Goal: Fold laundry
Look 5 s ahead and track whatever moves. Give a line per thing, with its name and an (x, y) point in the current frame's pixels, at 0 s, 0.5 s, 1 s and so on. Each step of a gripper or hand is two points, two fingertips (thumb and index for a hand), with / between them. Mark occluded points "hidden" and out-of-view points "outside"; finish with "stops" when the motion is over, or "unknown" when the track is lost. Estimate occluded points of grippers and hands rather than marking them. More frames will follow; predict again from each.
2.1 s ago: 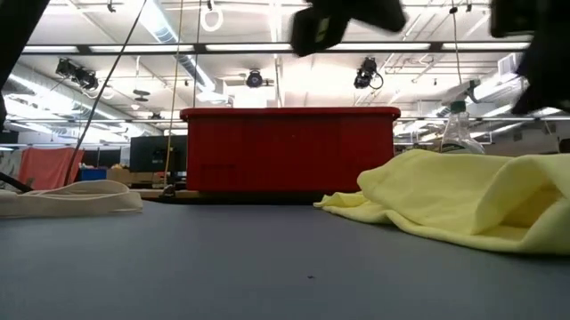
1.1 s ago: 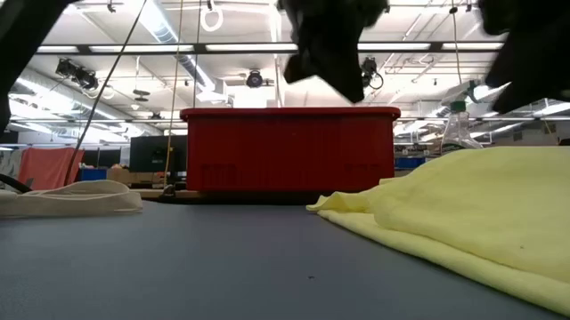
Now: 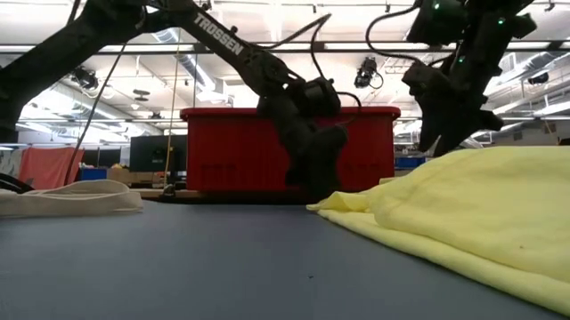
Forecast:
yellow cloth: (490, 218) (476, 216) (461, 217) (465, 218) (470, 218) (472, 218) (472, 218) (472, 218) (472, 218) (478, 201) (463, 162)
robot's left gripper: (332, 205)/(341, 199) (286, 209)/(287, 208) (277, 157)/(280, 155) (271, 158)/(279, 154) (320, 152)/(328, 144) (333, 124)/(336, 111) outside outside outside outside (400, 74)/(400, 74)
robot's right gripper: (422, 152)/(436, 159) (423, 156)/(435, 164) (383, 184)/(393, 192) (393, 180)/(394, 181) (402, 176)/(407, 178) (450, 111)/(446, 126) outside outside outside outside outside/(566, 66)

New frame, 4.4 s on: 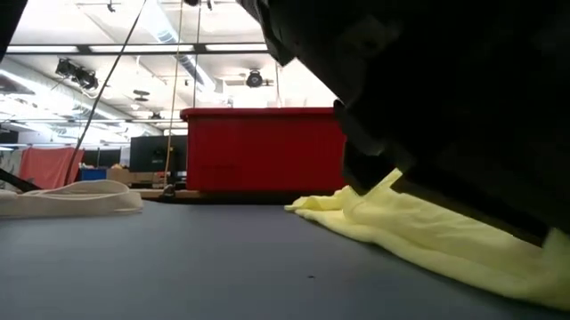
yellow cloth: (472, 219) (472, 163) (419, 169) (356, 186) (346, 192) (399, 192) (452, 193) (502, 198) (512, 199) stops
robot's left gripper: outside (438, 50)/(439, 49) (345, 124)/(345, 124) (312, 158)/(314, 158) (293, 155)/(299, 155) (293, 124)/(298, 121) (310, 114)/(316, 110) (344, 91)/(351, 85) (414, 152)/(431, 140) (447, 163)/(463, 152) (432, 174)/(432, 173)
robot's right gripper: outside outside (441, 127)/(440, 128) (387, 167)/(387, 167) (384, 151)/(395, 154) (343, 162)/(352, 169) (453, 179)/(455, 183) outside (546, 141)/(539, 147) (540, 167)/(533, 169) (535, 166)/(535, 166)

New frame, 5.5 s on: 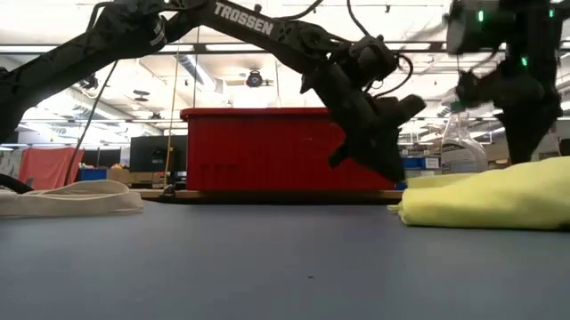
yellow cloth: (503, 197) (503, 197) (539, 201) (545, 204) stops
white patterned garment: hidden hidden hidden hidden hidden hidden hidden (298, 124) (290, 92) (253, 51) (287, 116)
human hand: outside outside outside outside outside (233, 37)/(312, 14) (231, 41)/(299, 27) outside outside outside outside
robot's left gripper: (398, 179)/(404, 176) (379, 98)/(388, 91) (309, 52)/(316, 47) (257, 63)/(262, 60) (288, 88)/(291, 85) (306, 133)/(310, 131) (305, 155)/(308, 154) (308, 105)/(308, 105) outside outside outside
robot's right gripper: (516, 163)/(520, 164) (452, 150)/(460, 156) outside (421, 66)/(424, 83) (330, 34)/(334, 44) (317, 69)/(321, 80) (318, 71)/(322, 82) (318, 71)/(322, 82) (320, 74)/(324, 84) (326, 57)/(328, 69) (364, 79)/(367, 90)

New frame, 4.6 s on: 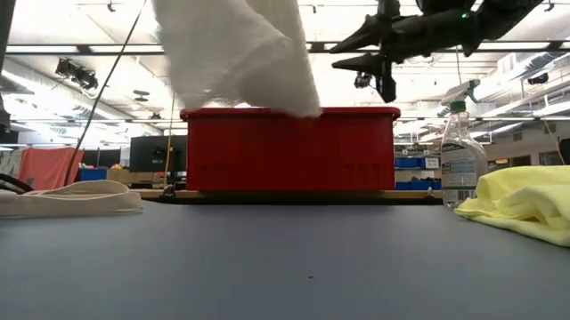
white patterned garment: (242, 44) (298, 133) (289, 188) (289, 187) (289, 186) (289, 185) (291, 182) (291, 179) (293, 177) (289, 149) (286, 142)
robot's left gripper: outside outside (232, 88)/(240, 80) (277, 114)/(277, 104) (274, 155)/(272, 149) (280, 119)/(280, 119) (297, 90)/(297, 89) (318, 74)/(318, 74) (323, 66)/(323, 65) outside outside
robot's right gripper: (331, 53)/(333, 66) (371, 85)/(374, 97) (400, 97)/(397, 111) (365, 156)/(368, 164) (369, 181)/(371, 184) (367, 153)/(367, 153) (366, 131)/(367, 131) (380, 136)/(380, 136) (389, 124)/(389, 125) (415, 89)/(416, 92) (361, 26)/(372, 71)

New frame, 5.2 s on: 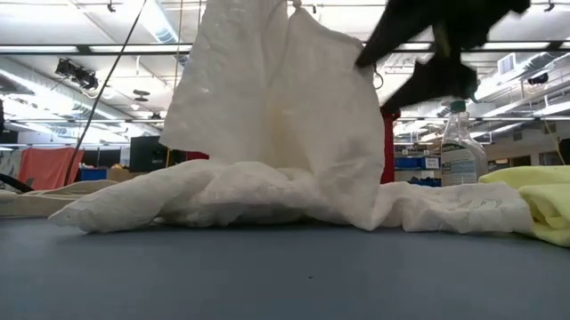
white patterned garment: (285, 140) (283, 138) (297, 113) (313, 114) (334, 156) (328, 196) (323, 207) (322, 208) (322, 207) (309, 203) (281, 197)
robot's left gripper: outside outside outside outside outside (157, 78)/(157, 78) (132, 143)/(134, 144) (203, 122)/(208, 117) (284, 174)/(287, 170) (249, 210)/(257, 207) (201, 199)/(210, 198)
robot's right gripper: (357, 77)/(381, 116) (347, 106)/(348, 107) outside outside outside (303, 113)/(303, 113) (310, 100)/(321, 107) (330, 128)/(344, 138) (368, 183)/(383, 187) (363, 195)/(366, 196) (357, 161)/(361, 164)

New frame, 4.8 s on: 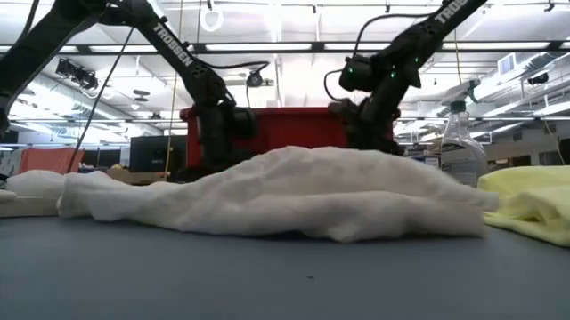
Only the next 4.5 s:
yellow cloth: (545, 204) (546, 205) (551, 209) (565, 211) (565, 211) (565, 211) (565, 211) (565, 211) hidden hidden
white patterned garment: (289, 197) (272, 196) (272, 196) (272, 196) (272, 196) (272, 196) (319, 161) (354, 140) (365, 197) (362, 215)
red plastic bin: (290, 149) (280, 141) (281, 148) stops
robot's left gripper: (217, 208)/(225, 206) (212, 171)/(220, 168) (237, 164)/(243, 160) (250, 157)/(254, 151) (269, 136)/(267, 125) (350, 142)/(345, 123) (363, 158)/(363, 157) outside outside (322, 130)/(329, 114)
robot's right gripper: (344, 166)/(345, 167) (434, 160)/(437, 162) outside outside (383, 177)/(407, 189) (375, 189)/(391, 200) (413, 198)/(413, 198) (447, 154)/(448, 154) (450, 142)/(457, 146) (443, 204)/(448, 205)

